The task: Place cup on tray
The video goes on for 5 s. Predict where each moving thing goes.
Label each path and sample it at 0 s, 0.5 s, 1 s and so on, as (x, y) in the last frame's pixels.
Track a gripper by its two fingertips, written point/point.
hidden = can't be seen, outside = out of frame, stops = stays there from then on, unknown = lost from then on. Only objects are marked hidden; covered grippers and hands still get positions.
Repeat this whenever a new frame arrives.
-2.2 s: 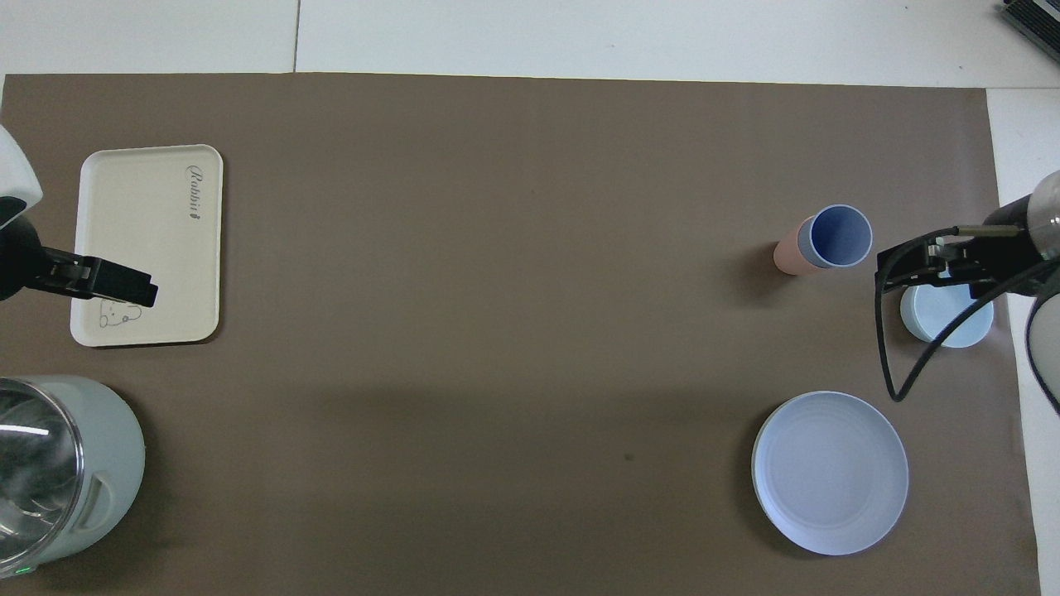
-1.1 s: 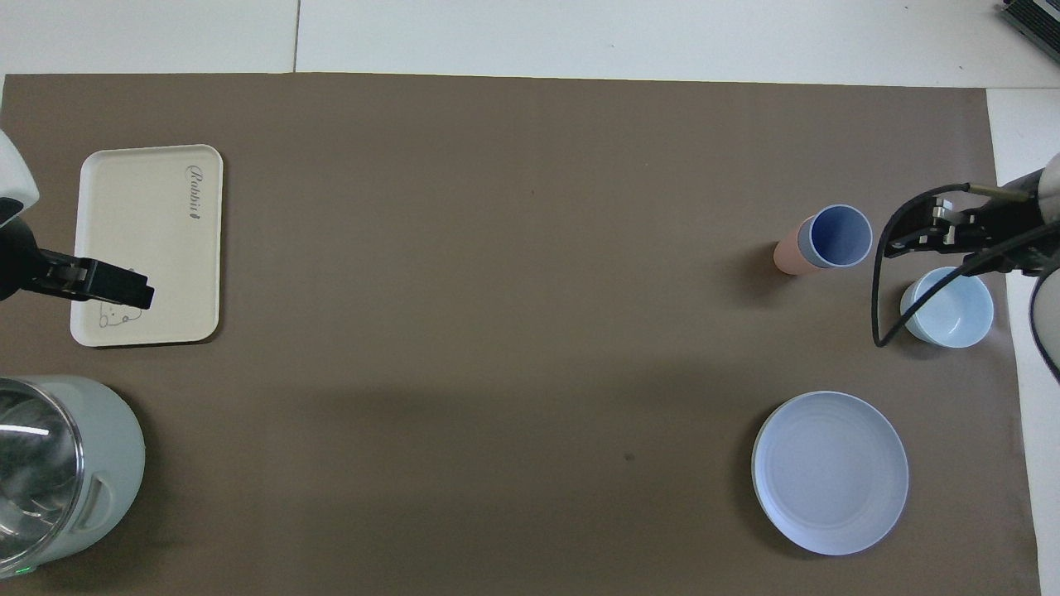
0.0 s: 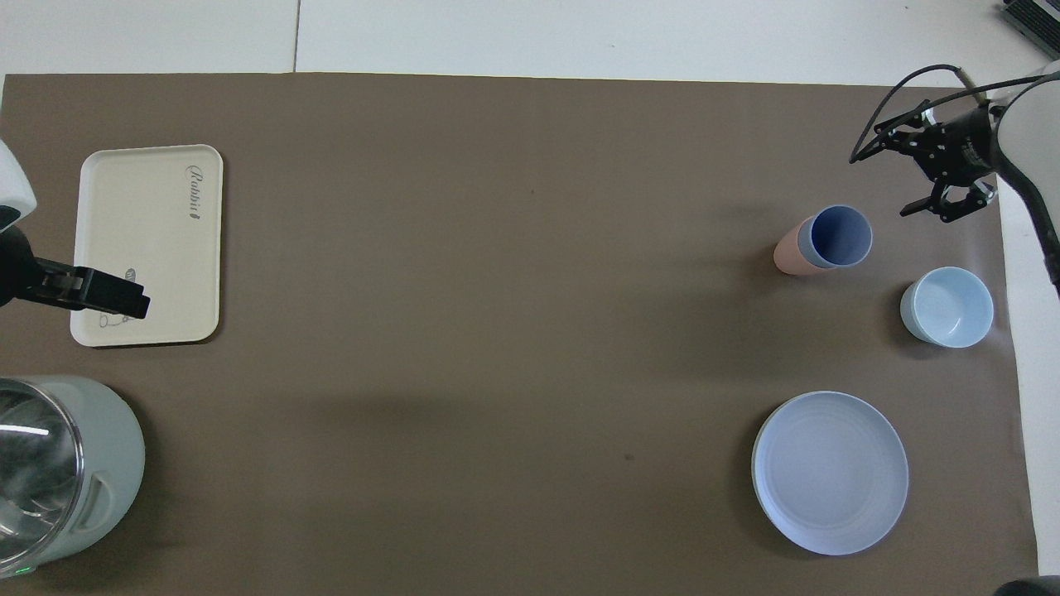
blue cup: (828, 240) (828, 240) (828, 240) (827, 241) (821, 244) (812, 257) (789, 264) (686, 268) (594, 268) (542, 270) (517, 267)
pink cup: (812, 247) (812, 247) (812, 247) (811, 247) (808, 249) (803, 259) (781, 264) (687, 268) (600, 268) (550, 270) (529, 267)
robot's left gripper: (140, 306)/(53, 294) (140, 308)/(53, 296) (140, 308)/(53, 296) (140, 309)/(54, 297) (141, 309)/(54, 297) (140, 309)/(54, 297) (140, 309)/(54, 297) (140, 309)/(54, 297) (143, 285)/(53, 282) (301, 214)/(227, 250) (414, 181)/(356, 243)
robot's right gripper: (904, 207)/(864, 156) (874, 228)/(845, 176) (832, 263)/(808, 211) (818, 276)/(798, 222) (805, 278)/(792, 222) (792, 288)/(780, 241) (767, 290)/(750, 241) (679, 302)/(661, 248) (597, 302)/(586, 245) (559, 308)/(548, 244) (532, 305)/(527, 241)

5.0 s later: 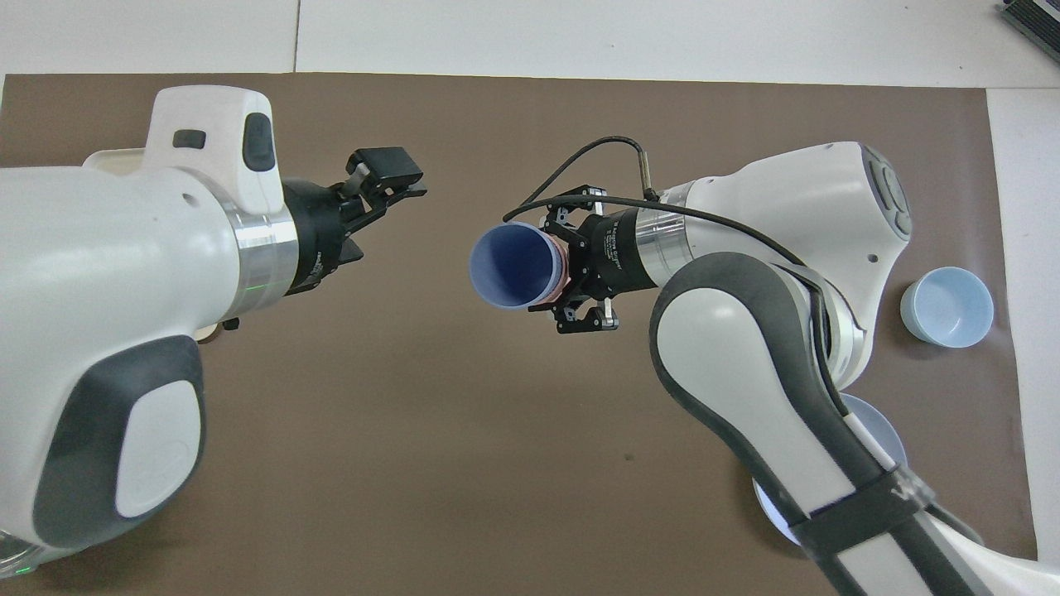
blue cup: (517, 267) (509, 272) (513, 274) (513, 275) (513, 275) (514, 274) (515, 273) (515, 257) (420, 222) (173, 214) (103, 234)
pink cup: (528, 267) (522, 273) (525, 275) (525, 275) (525, 275) (526, 274) (527, 273) (541, 263) (590, 238) (680, 221) (752, 235)
robot's left gripper: (417, 181)/(359, 243) (471, 213)/(416, 264) (489, 231)/(445, 269) (493, 237)/(445, 278) (499, 248)/(450, 288) (501, 250)/(452, 290) (493, 253)/(469, 274) (488, 256)/(478, 265) (364, 231)/(361, 235) (120, 216)/(117, 219) (52, 235)/(49, 236)
robot's right gripper: (532, 305)/(527, 241) (527, 309)/(521, 245) (531, 311)/(525, 249) (532, 310)/(526, 247) (531, 310)/(525, 247) (532, 310)/(525, 247) (533, 308)/(527, 246) (541, 302)/(536, 239) (592, 275)/(592, 214) (666, 257)/(666, 203) (734, 268)/(733, 219)

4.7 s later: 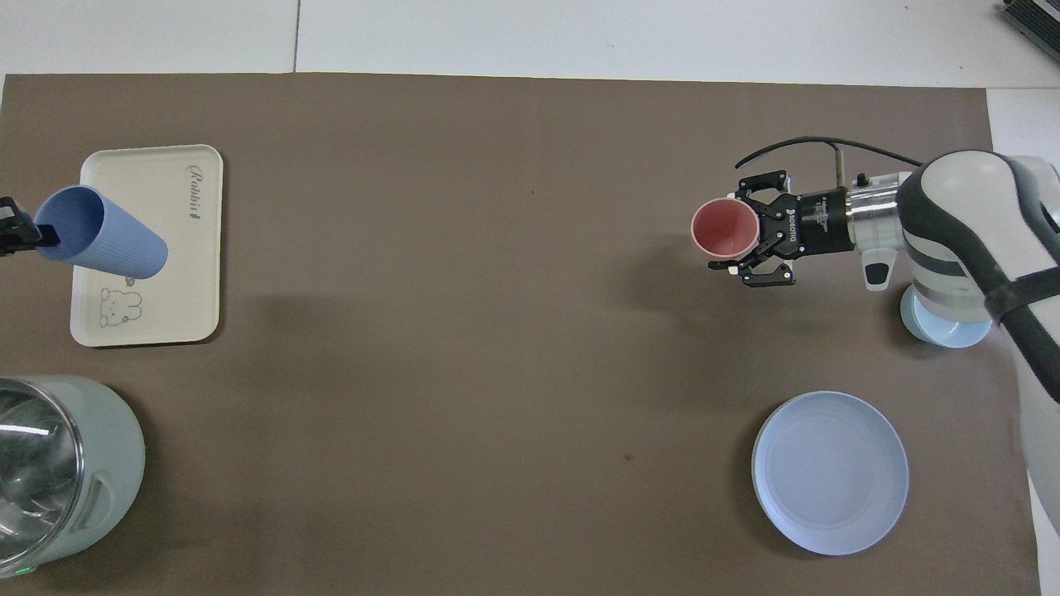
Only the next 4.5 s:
blue cup: (101, 232) (104, 236) (133, 235) stops
pink cup: (725, 228) (776, 241) (790, 253) (805, 257) stops
robot's left gripper: (48, 233)/(45, 235) (60, 235)/(56, 236) (93, 232)/(88, 234) (98, 230)/(43, 238) (132, 264)/(57, 257) (215, 298)/(135, 294) (162, 296)/(73, 289) (143, 288)/(53, 280) (148, 283)/(59, 274) (138, 282)/(49, 275)
robot's right gripper: (707, 263)/(706, 213) (755, 270)/(755, 223) (770, 282)/(770, 236) (789, 288)/(791, 236) (827, 289)/(825, 233) (900, 292)/(871, 240) (905, 282)/(843, 261) (911, 284)/(832, 279) (945, 267)/(856, 265) (963, 275)/(873, 271)

